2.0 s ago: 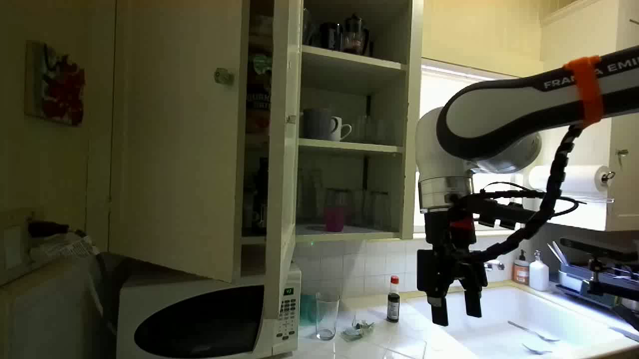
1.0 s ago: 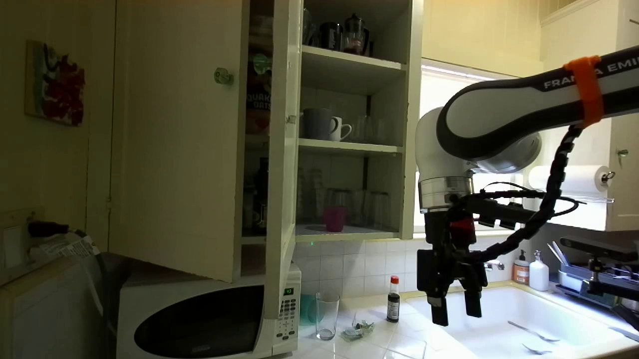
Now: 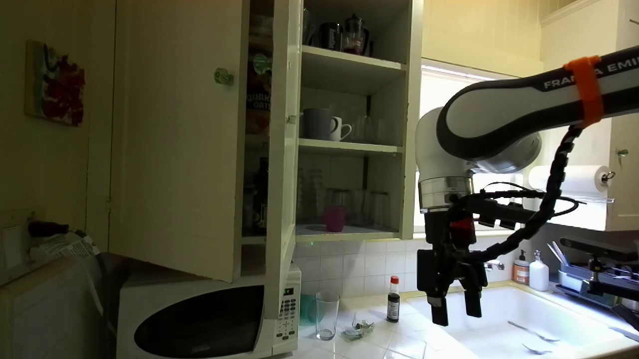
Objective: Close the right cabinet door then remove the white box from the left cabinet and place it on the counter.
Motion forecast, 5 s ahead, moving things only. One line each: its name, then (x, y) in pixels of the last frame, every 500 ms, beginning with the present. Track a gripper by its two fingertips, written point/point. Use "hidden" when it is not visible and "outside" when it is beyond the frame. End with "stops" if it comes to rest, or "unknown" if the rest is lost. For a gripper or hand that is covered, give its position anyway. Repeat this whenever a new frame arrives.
cream cabinet door with green knob: (284, 150) (284, 150) (284, 150) (284, 150) (284, 150) (284, 150) (284, 150) (284, 150) (284, 150) (290, 148) (311, 145)
gripper: (474, 316)/(443, 325) (462, 322)/(433, 337) (444, 349)/outside (423, 353)/outside (415, 340)/outside (363, 331)/outside (322, 295)/(279, 347) (305, 261)/(262, 305) (290, 250)/(246, 290) (292, 243)/(245, 276) (329, 226)/(281, 246)

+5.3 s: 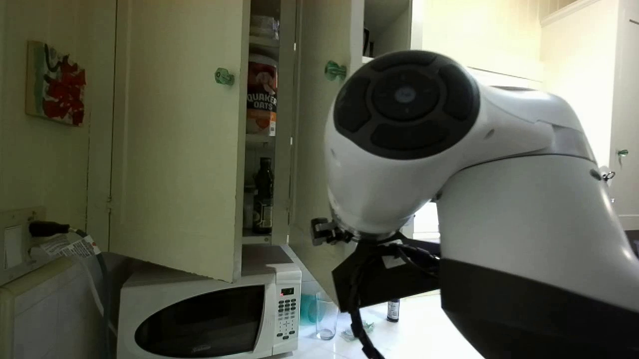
cream cabinet door with green knob: (324, 143) (349, 134) (364, 129) (365, 127) (365, 127) (365, 127) (365, 127) (365, 127) (364, 127) (361, 124) (358, 122)
gripper: (382, 227)/(334, 238) (484, 245)/(432, 246) (482, 262)/(428, 256) (448, 258)/(400, 253) (450, 250)/(402, 246) (443, 211)/(403, 204) (433, 209)/(394, 202) (432, 186)/(397, 178) (426, 172)/(394, 163) (418, 174)/(390, 162) (410, 173)/(383, 161)

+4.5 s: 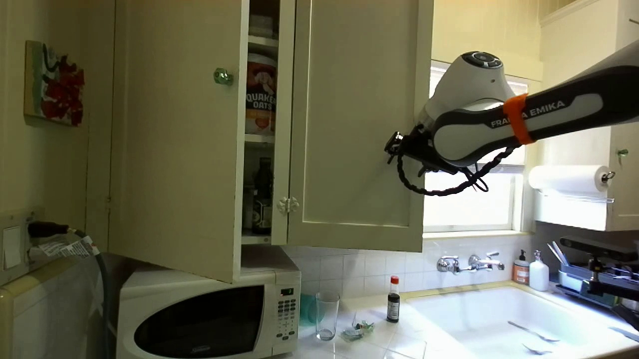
cream cabinet door with green knob: (178, 135) (178, 135) (178, 135) (178, 135) (178, 135) (178, 135) (178, 135) (175, 135) (170, 137) (162, 139) (149, 142)
gripper: (418, 174)/(390, 163) (409, 172)/(382, 161) (396, 164)/(371, 154) (394, 168)/(369, 161) (382, 196)/(354, 195) (375, 198)/(347, 198) (329, 218)/(301, 220) (265, 240)/(237, 241) (231, 237)/(207, 234) (218, 253)/(204, 246) (190, 282)/(183, 283)

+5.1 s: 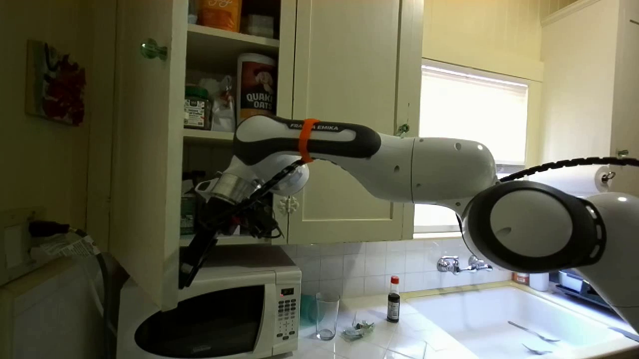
cream cabinet door with green knob: (148, 143) (120, 156) (97, 156) (81, 158) (89, 156) stops
gripper: (184, 286)/(177, 288) (140, 306)/(130, 321) (123, 282)/(106, 297) (107, 287)/(85, 304) (130, 269)/(105, 288) (170, 208)/(142, 222) (213, 188)/(196, 209) (219, 189)/(206, 211) (237, 195)/(236, 218) (237, 191)/(239, 215) (233, 189)/(236, 214)

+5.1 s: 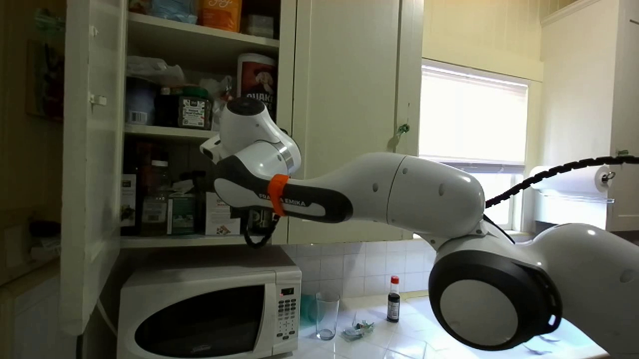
white box with orange accents: (224, 213) (224, 213) (225, 214) (226, 214) (218, 218) (191, 221) (171, 201) (166, 209) (201, 249) (224, 266) (228, 265)
gripper: (232, 190)/(235, 215) (227, 188)/(230, 214) (235, 191)/(238, 217) (237, 195)/(238, 209) (229, 201)/(229, 204) (206, 200)/(206, 201) (194, 174)/(194, 174) (190, 190)/(190, 190) (212, 226)/(211, 226) (225, 242)/(224, 242) (228, 242)/(227, 242)

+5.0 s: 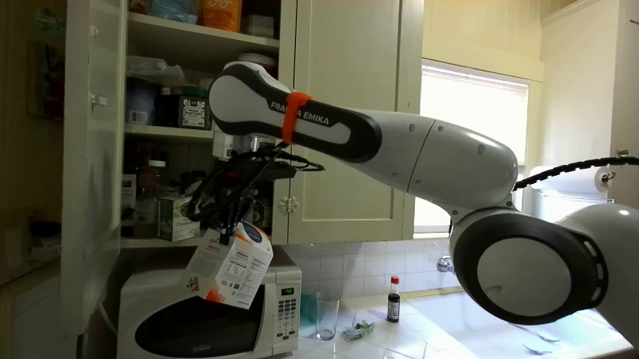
white box with orange accents: (228, 265) (265, 272) (304, 294) (314, 299) (316, 310) (307, 321) (297, 340) stops
gripper: (228, 242)/(227, 242) (258, 252)/(257, 253) (286, 273)/(285, 273) (298, 283)/(297, 284) (302, 295)/(301, 295) (288, 306)/(287, 307) (271, 338)/(271, 339) (277, 334)/(259, 345) (270, 298)/(235, 318) (268, 278)/(236, 293) (281, 278)/(258, 294)

